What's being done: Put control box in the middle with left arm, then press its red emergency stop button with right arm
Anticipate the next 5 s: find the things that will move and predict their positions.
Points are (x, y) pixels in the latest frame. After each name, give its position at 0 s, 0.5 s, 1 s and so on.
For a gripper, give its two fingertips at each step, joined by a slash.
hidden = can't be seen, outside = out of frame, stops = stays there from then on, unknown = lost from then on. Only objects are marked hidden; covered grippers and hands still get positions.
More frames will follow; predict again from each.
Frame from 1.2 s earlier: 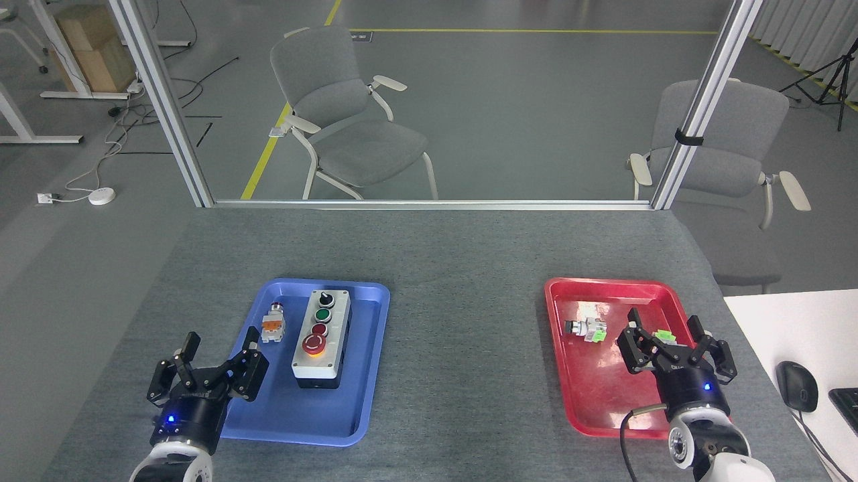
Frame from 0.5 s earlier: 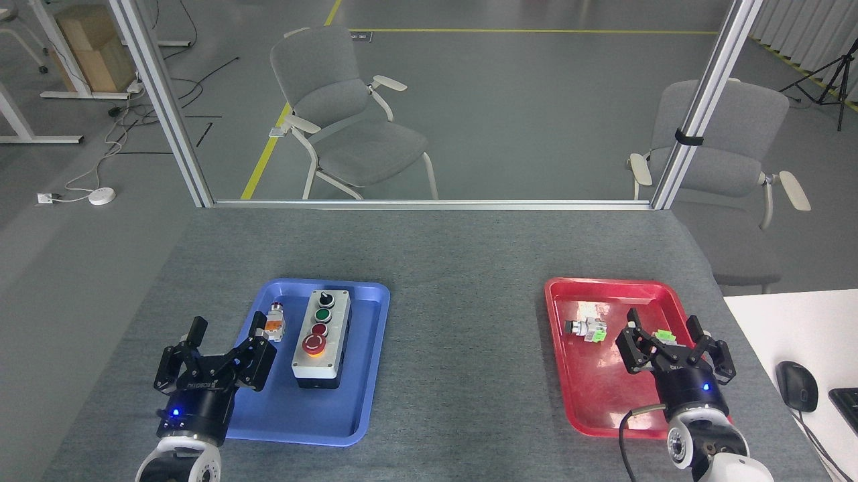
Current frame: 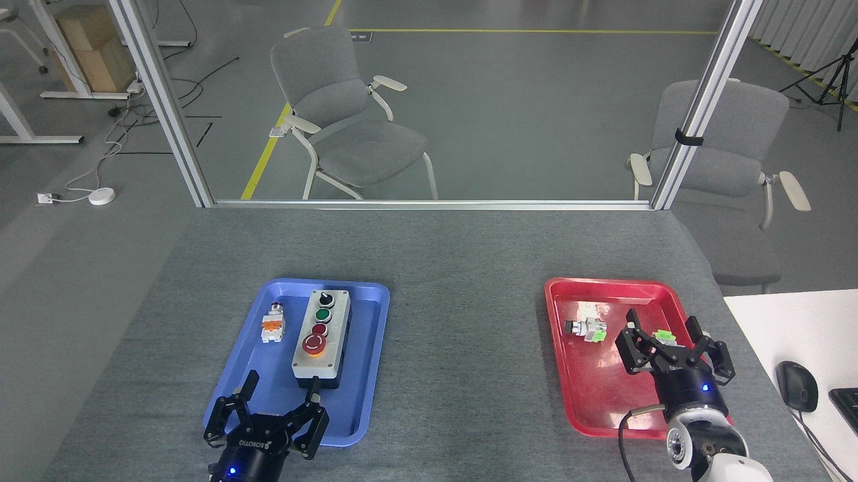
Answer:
grey control box with buttons: (322, 337) (322, 337) (322, 335) (323, 328) (323, 325) (323, 323) (329, 322) (332, 308) (331, 278) (407, 310) (466, 351)
robot's left gripper: (253, 371)/(310, 375) (293, 387)/(346, 388) (299, 373)/(349, 373) (296, 358)/(345, 357) (282, 356)/(331, 355) (286, 343)/(335, 342) (304, 340)/(343, 339) (331, 336)/(331, 336) (323, 294)/(323, 294) (398, 327)/(398, 327) (456, 364)/(456, 364)

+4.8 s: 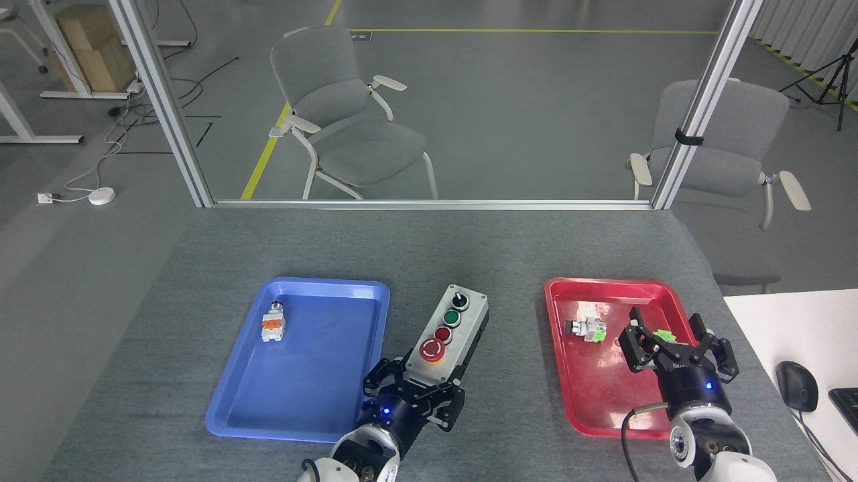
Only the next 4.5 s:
grey control box with buttons: (448, 337) (472, 360) (467, 363) (461, 361) (461, 361) (461, 361) (461, 361) (464, 360) (471, 356) (472, 356)
robot's left gripper: (438, 354)/(438, 354) (463, 373)/(463, 373) (432, 370)/(474, 387) (410, 381)/(458, 399) (290, 382)/(341, 395) (202, 329)/(256, 329) (182, 317)/(237, 311) (181, 312)/(236, 307) (200, 325)/(253, 320) (231, 357)/(280, 349)
robot's right gripper: (689, 314)/(634, 309) (687, 315)/(632, 310) (686, 314)/(632, 309) (666, 285)/(652, 284) (532, 266)/(532, 266) (446, 312)/(446, 312) (445, 336)/(445, 336) (443, 352)/(443, 352) (517, 292)/(471, 298) (631, 289)/(581, 279)

